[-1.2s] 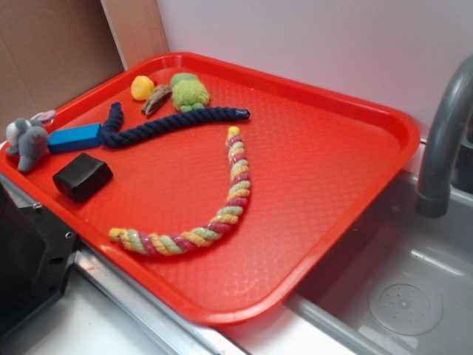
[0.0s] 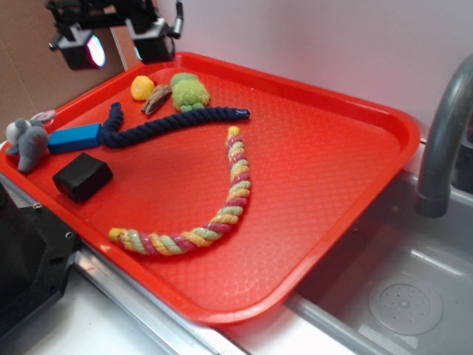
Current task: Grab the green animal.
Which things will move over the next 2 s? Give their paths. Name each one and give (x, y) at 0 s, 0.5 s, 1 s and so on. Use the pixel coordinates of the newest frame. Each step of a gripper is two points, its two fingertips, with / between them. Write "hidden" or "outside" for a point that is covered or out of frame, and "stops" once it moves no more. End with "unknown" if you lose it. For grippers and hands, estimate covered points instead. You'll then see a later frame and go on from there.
green plush animal: (190, 92) (190, 92) (193, 91) (175, 61) (142, 13)
robot's right gripper: (99, 71)/(154, 65) (146, 93)/(197, 81) (182, 114)/(222, 101) (174, 93)/(206, 92) (148, 34)/(177, 38)

